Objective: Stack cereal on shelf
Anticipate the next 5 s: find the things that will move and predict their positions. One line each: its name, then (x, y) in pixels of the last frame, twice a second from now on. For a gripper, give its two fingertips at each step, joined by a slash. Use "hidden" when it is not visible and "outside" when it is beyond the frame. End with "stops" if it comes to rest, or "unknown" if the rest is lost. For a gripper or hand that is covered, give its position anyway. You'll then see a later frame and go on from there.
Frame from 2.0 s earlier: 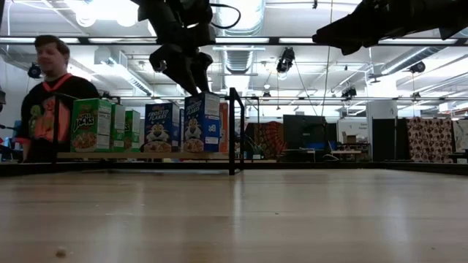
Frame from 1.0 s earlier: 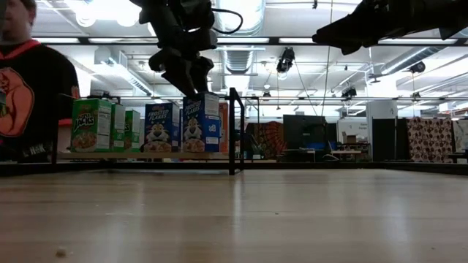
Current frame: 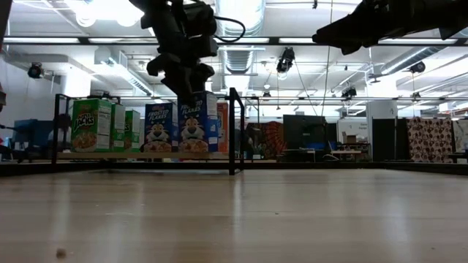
blue Frosted Flakes cereal box: (197, 122) (183, 120) (169, 119) (157, 119) (152, 121) stops
robot's left gripper: (204, 106)/(193, 107) (198, 105)/(189, 105) (176, 105)/(169, 104) (162, 102)/(155, 101) (156, 108)/(150, 109) (156, 112)/(150, 112) (157, 111)/(149, 113) (165, 79)/(160, 76) (183, 29)/(176, 13) (176, 30)/(164, 14) (171, 32)/(158, 17)
robot's right gripper: (314, 35)/(310, 39) (314, 35)/(310, 39) (314, 35)/(310, 39) (314, 37)/(311, 41) (314, 35)/(310, 39) (314, 35)/(310, 39) (314, 35)/(310, 39) (313, 29)/(309, 34) (312, 26)/(309, 33) (315, 7)/(309, 22) (348, 20)/(342, 39)

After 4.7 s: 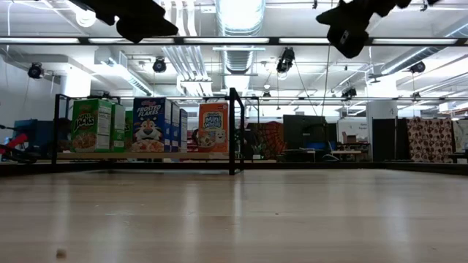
orange Mini-Wheats cereal box: hidden hidden hidden hidden hidden hidden hidden (307, 27) (218, 22) (203, 63) (200, 98)
robot's left gripper: (176, 31)/(163, 15) (170, 32)/(156, 17) (170, 31)/(157, 18) (172, 28)/(159, 13) (172, 29)/(160, 14) (173, 29)/(161, 17) (165, 15)/(156, 7) (158, 17)/(153, 11) (149, 13)/(148, 8) stops
robot's right gripper: (319, 0)/(312, 19) (384, 30)/(378, 48) outside outside outside outside outside (309, 8)/(306, 25) (223, 6)/(226, 14) (211, 52)/(213, 55) (205, 91)/(207, 92)

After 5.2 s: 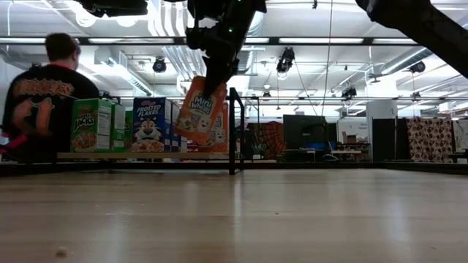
orange Mini-Wheats cereal box: (200, 111) (200, 112) (200, 113) (202, 116) (204, 120) stops
robot's left gripper: (148, 12)/(147, 7) (148, 12)/(147, 7) (148, 12)/(147, 7) (148, 12)/(147, 7) (148, 12)/(147, 7) (148, 12)/(147, 7) (151, 17)/(150, 12) (160, 20)/(159, 14) (174, 37)/(175, 34) (200, 88)/(203, 90) (211, 139)/(211, 139)
robot's right gripper: (206, 98)/(207, 99) (207, 100)/(209, 101) (201, 98)/(205, 99) (201, 99)/(206, 100) (198, 97)/(204, 98) (202, 65)/(208, 69) (203, 32)/(205, 39) (232, 40)/(231, 47) (279, 12)/(275, 19) (295, 12)/(293, 15) (295, 18)/(295, 18)

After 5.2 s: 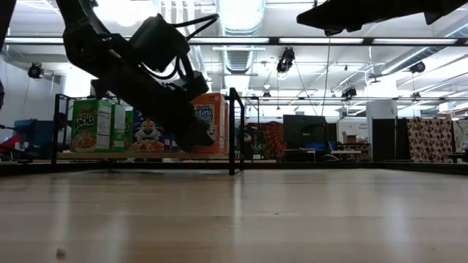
robot's left gripper: (211, 142)/(211, 142) (210, 141)/(210, 141) (213, 136)/(213, 136) (190, 40)/(190, 40) (142, 16)/(142, 16) (134, 14)/(134, 14) (121, 18)/(121, 18) (118, 41)/(118, 41) (120, 73)/(120, 73) stops
robot's right gripper: (294, 20)/(294, 20) (294, 27)/(294, 27) (294, 27)/(294, 27) (309, 28)/(309, 28) (330, 29)/(330, 29) (352, 21)/(352, 21) (377, 13)/(377, 13) (377, 37)/(377, 37) (362, 60)/(362, 60) stops

